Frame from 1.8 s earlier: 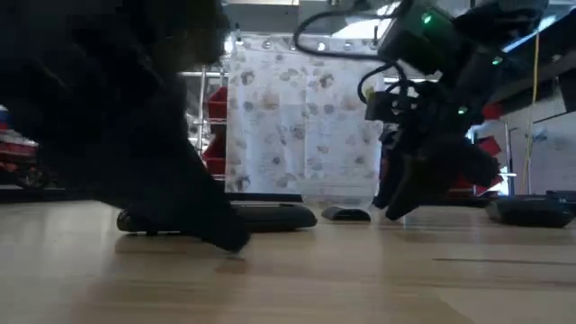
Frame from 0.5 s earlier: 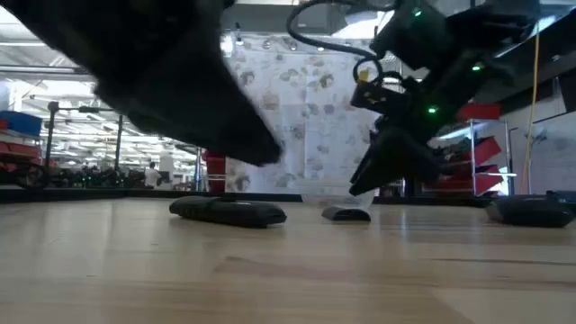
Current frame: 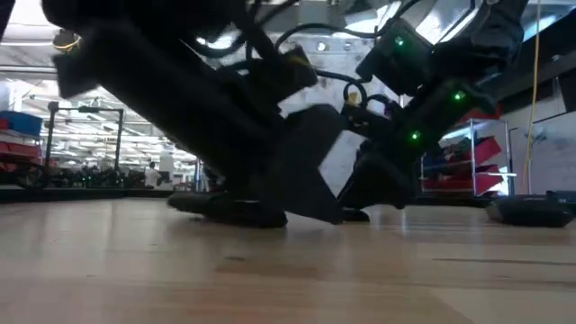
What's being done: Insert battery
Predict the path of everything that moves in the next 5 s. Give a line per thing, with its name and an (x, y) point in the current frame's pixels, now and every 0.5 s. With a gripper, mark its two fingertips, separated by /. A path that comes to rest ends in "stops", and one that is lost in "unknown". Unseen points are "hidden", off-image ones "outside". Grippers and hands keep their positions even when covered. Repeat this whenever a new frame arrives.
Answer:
black remote control: (228, 211) (226, 211) (226, 211) (226, 211) (226, 211) (215, 213) (210, 214) (214, 212) (217, 211) (214, 211) (211, 212)
black battery cover: (347, 214) (347, 214) (357, 219) (355, 221) (355, 221) (372, 220) (383, 219) stops
left gripper: (339, 223)/(336, 216) (337, 224)/(333, 217) (326, 155)/(330, 148) (222, 132)/(230, 124) (287, 241)/(295, 233) (283, 175)/(295, 162) (255, 144)/(269, 130) (192, 168)/(202, 157) (192, 157)/(196, 151) (252, 197)/(257, 190) (304, 229)/(310, 221)
right gripper: (340, 209)/(338, 202) (367, 220)/(364, 204) (409, 229)/(405, 215) (434, 222)/(410, 202) (425, 207)/(396, 193) (421, 191)/(402, 173) (410, 170)/(398, 153) (387, 142)/(380, 130) (369, 106)/(364, 98) (402, 146)/(393, 135) (431, 182)/(418, 169)

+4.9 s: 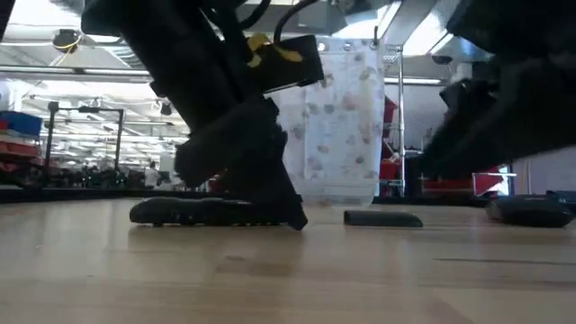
black battery cover: (383, 219) (383, 219) (383, 219) (381, 215) (365, 216) (345, 217) (334, 216) (325, 215) (315, 215) stops
left gripper: (300, 229)/(306, 221) (319, 229)/(325, 222) (338, 228)/(345, 222) (353, 223)/(358, 216) (337, 223)/(343, 217) (311, 219)/(316, 212) (303, 205)/(308, 199) (303, 191)/(310, 185) (270, 211)/(277, 204) (239, 217)/(247, 208) (179, 234)/(191, 223)
right gripper: (429, 177)/(417, 165) (436, 202)/(423, 188) (443, 228)/(428, 211) (423, 227)/(408, 213) (397, 222)/(385, 208) (373, 220)/(365, 204) (358, 219)/(352, 205) (347, 216)/(342, 204) (335, 217)/(332, 204) stops

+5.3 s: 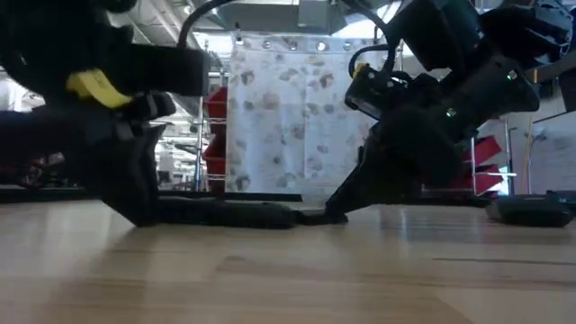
black battery cover: (313, 217) (333, 221) (404, 235) (405, 235) (397, 235) (397, 235) (407, 234) (398, 225) (365, 209) (325, 193) (291, 188)
left gripper: (141, 227)/(155, 221) (176, 195)/(184, 191) (301, 245)/(309, 234) (349, 243)/(356, 234) (319, 237)/(327, 228) (294, 231)/(303, 222) (342, 242)/(350, 233) (351, 236)/(357, 226) (321, 218)/(326, 209) (282, 199)/(288, 191) (237, 193)/(244, 186)
right gripper: (328, 215)/(326, 206) (355, 218)/(351, 207) (435, 221)/(429, 212) (428, 221)/(418, 206) (407, 202)/(393, 179) (409, 193)/(393, 167) (447, 230)/(421, 207) (451, 245)/(423, 222) (412, 236)/(392, 215) (359, 219)/(351, 204) (316, 218)/(311, 205)

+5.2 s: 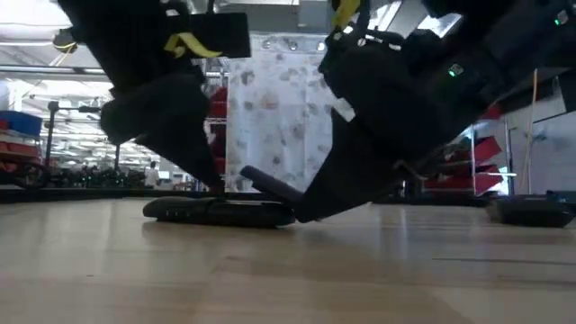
black battery cover: (279, 189) (269, 176) (264, 186) (267, 197) (270, 205) (273, 208) (277, 212) (278, 214) (274, 212) stops
left gripper: (218, 193)/(224, 187) (153, 167)/(160, 157) (105, 132)/(112, 123) (106, 123)/(114, 115) (107, 117)/(115, 110) stops
right gripper: (301, 221)/(296, 208) (288, 201)/(283, 191) (281, 212)/(276, 200) (284, 222)/(277, 205) (287, 229)/(279, 210) (289, 231)/(283, 214) (291, 233)/(287, 217) (289, 225)/(286, 212) (279, 202)/(275, 194) (268, 199)/(263, 191) (265, 208)/(266, 183)

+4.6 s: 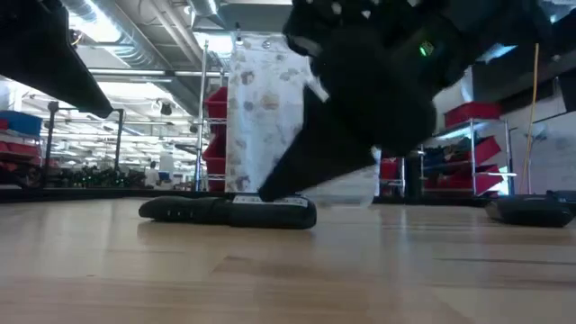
black remote control: (218, 212) (218, 212) (218, 212) (217, 211) (218, 211) (218, 211) (221, 211) (226, 211) (230, 211) (237, 212) (240, 212)
right gripper: (265, 201)/(260, 192) (265, 210)/(267, 181) (273, 219)/(263, 192) (271, 219)/(270, 188) (258, 208)/(265, 189) (258, 212)/(263, 188) (259, 213)/(262, 189) (261, 212)/(260, 190) (263, 212)/(259, 192) (269, 197)/(263, 184) (285, 206)/(281, 195)

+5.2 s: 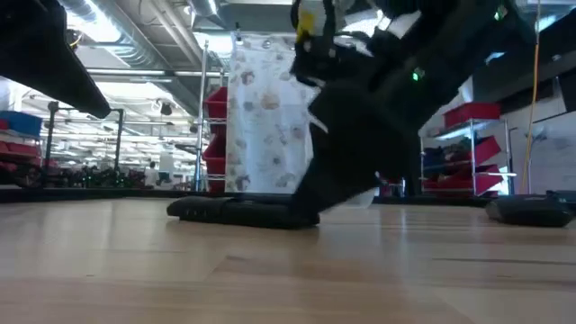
black remote control: (240, 212) (233, 212) (223, 213) (213, 214) stops
black battery cover: (273, 210) (264, 212) (263, 203) (277, 180) (302, 156) (318, 131) (292, 112) (269, 119) (287, 129) (298, 137) (302, 139)
left gripper: (103, 119)/(111, 111) (104, 119)/(112, 111) (104, 119)/(112, 111) (103, 119)/(111, 111) (100, 121)/(109, 112) (98, 122)/(107, 113) (107, 120)/(117, 110) (157, 111)/(170, 93) (233, 119)/(242, 105) (270, 142)/(279, 128) (283, 159)/(293, 140)
right gripper: (293, 219)/(291, 207) (298, 227)/(294, 213) (304, 221)/(299, 208) (318, 197)/(313, 184) (338, 157)/(333, 144) (350, 122)/(347, 108) (331, 108)/(328, 95) (311, 118)/(306, 106) (324, 124)/(321, 109) (335, 132)/(332, 116) (337, 135)/(333, 119)

